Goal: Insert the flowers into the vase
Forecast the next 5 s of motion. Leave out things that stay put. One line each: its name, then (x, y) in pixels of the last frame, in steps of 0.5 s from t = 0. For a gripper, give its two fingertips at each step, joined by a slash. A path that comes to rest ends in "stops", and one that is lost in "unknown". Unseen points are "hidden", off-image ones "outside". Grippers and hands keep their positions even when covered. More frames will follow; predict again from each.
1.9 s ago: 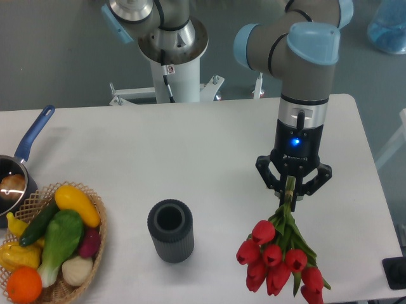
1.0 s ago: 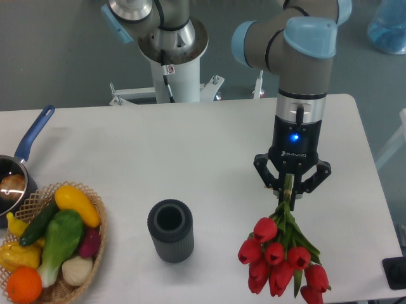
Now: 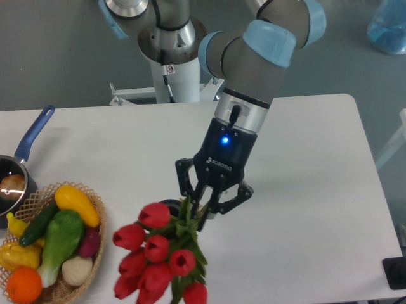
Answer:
red tulip bouquet: (165, 251) (134, 227) (132, 199) (157, 169) (157, 164) (156, 164) (158, 163) (160, 165) (161, 169) (163, 174) (164, 179)
gripper: (194, 229)/(181, 223) (171, 225)/(160, 216) (170, 207)/(159, 197) (172, 191)/(165, 182) (166, 193)/(161, 186) (163, 192)/(158, 185) (161, 193)/(157, 187) (162, 194)/(158, 188) (162, 196)/(158, 189) (162, 202)/(158, 195) (161, 204)/(157, 198)

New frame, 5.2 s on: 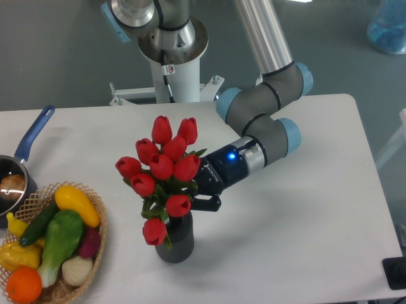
red tulip bouquet: (165, 181) (170, 184) (173, 187) (177, 192) (178, 195) (178, 198) (177, 199) (176, 201) (179, 197) (183, 194) (184, 193)
gripper: (163, 206)/(159, 200) (168, 208)/(164, 202) (171, 210)/(167, 204) (174, 214)/(170, 209) (175, 214)/(171, 209) (175, 217)/(171, 212) (176, 219)/(172, 214) (176, 221)/(171, 215) (177, 222)/(170, 214) stops

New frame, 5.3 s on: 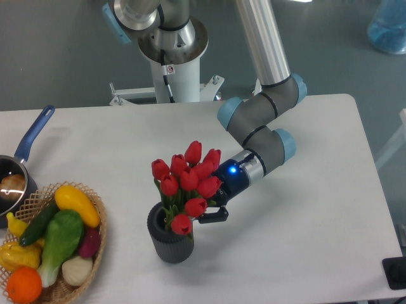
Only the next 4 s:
red tulip bouquet: (185, 193) (191, 192) (191, 192) (186, 195) (174, 207) (167, 210) stops
gripper: (178, 223)/(169, 212) (179, 222)/(169, 210) (184, 223)/(171, 207) (182, 222)/(169, 205) (188, 224)/(168, 200) (195, 226)/(170, 196) (219, 225)/(190, 196) (268, 206)/(231, 184) (317, 163)/(275, 155)

